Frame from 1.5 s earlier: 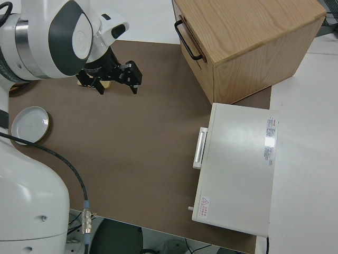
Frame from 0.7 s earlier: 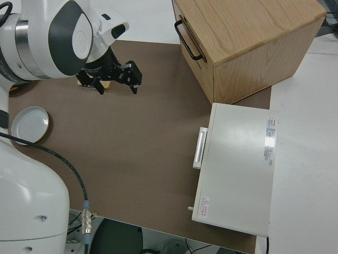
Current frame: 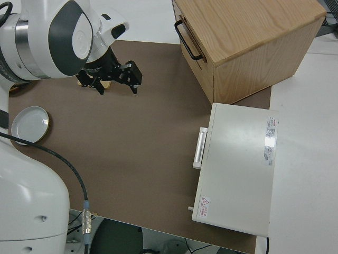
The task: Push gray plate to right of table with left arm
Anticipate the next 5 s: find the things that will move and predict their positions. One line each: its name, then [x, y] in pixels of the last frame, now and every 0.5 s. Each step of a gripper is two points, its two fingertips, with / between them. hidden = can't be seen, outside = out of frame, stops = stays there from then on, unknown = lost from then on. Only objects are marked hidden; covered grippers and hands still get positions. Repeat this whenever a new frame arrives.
left gripper: outside outside outside outside outside outside outside [20, 129]/[2, 132] [19, 129]/[6, 131] [18, 129]/[11, 131] [19, 130]/[17, 130]

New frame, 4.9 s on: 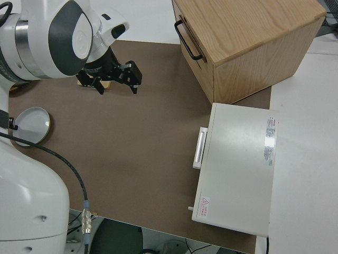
gray plate: [32, 126] [46, 130] [59, 133] [76, 136] [95, 140] [106, 142] [112, 142] [118, 142] stops
left gripper: [17, 129]/[15, 130] [30, 133]/[28, 133] [44, 137]/[42, 137] [60, 141]/[59, 141] [79, 145]/[77, 146] [90, 147]/[85, 149] [97, 148]/[86, 150] [104, 148]/[87, 152] [86, 138]/[66, 141] [62, 124]/[40, 127] [38, 111]/[13, 112]

